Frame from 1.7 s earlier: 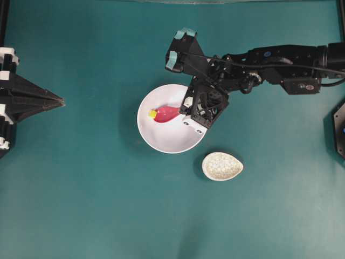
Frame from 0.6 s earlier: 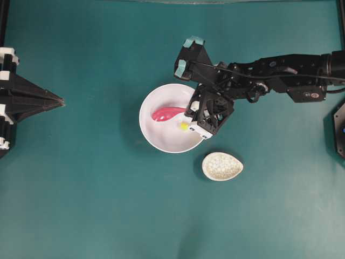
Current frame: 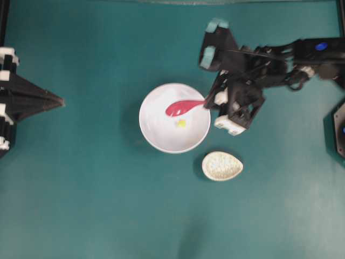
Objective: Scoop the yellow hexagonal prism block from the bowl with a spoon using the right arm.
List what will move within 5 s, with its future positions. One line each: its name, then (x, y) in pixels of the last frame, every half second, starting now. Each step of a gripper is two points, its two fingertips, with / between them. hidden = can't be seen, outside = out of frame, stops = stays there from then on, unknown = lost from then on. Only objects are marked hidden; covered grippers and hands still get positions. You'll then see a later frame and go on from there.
red spoon: (194, 104) (218, 141) (233, 165) (236, 167) (237, 166) (240, 167) stops
robot's right gripper: (207, 109)/(211, 96) (232, 147)/(233, 133) (244, 172)/(246, 160) (244, 172)/(246, 161) (243, 178)/(247, 155) (246, 177)/(247, 151) (248, 174)/(245, 149) (252, 175)/(250, 149) (254, 181)/(252, 154) stops

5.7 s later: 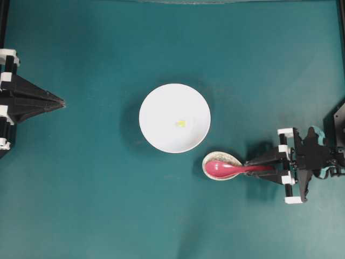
yellow hexagonal block: (182, 124) (182, 124) (182, 124) (182, 124) (182, 124) (182, 124) (182, 124) (181, 123) (180, 122) (169, 118) (162, 116)
red spoon: (239, 169) (235, 152) (228, 130) (214, 115) (203, 111) (199, 114) (197, 116) (196, 117) (197, 118) (187, 115) (181, 113)
robot's right gripper: (252, 177)/(251, 159) (251, 164)/(249, 144) (242, 135)/(240, 114) (224, 116)/(222, 96) (214, 113)/(214, 95) (212, 114)/(214, 95) (209, 119)/(211, 101) (208, 122)/(210, 104) (207, 123)/(209, 106) (195, 122)/(197, 104) (186, 116)/(189, 98)

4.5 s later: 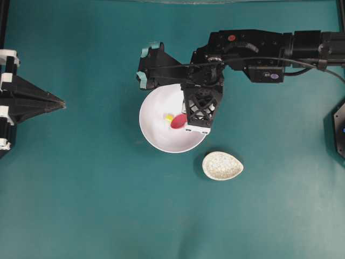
yellow hexagonal block: (169, 118) (162, 116) (156, 114) (153, 112) (155, 110) (160, 108) (159, 107) (160, 104) (164, 99) (168, 94) (173, 93)
red spoon: (187, 115) (181, 113) (177, 112) (175, 112) (177, 111) (181, 109) (181, 110) (183, 107) (187, 102) (192, 97) (195, 94)
robot's right gripper: (195, 122)/(197, 104) (186, 116)/(189, 98) (182, 114)/(184, 96) (180, 114)/(182, 96) (184, 114)/(188, 96) (188, 115)/(191, 97) (189, 116)/(192, 98) (190, 116)/(193, 98) (197, 114)/(199, 95) (205, 108)/(206, 86) (208, 105)/(209, 82)

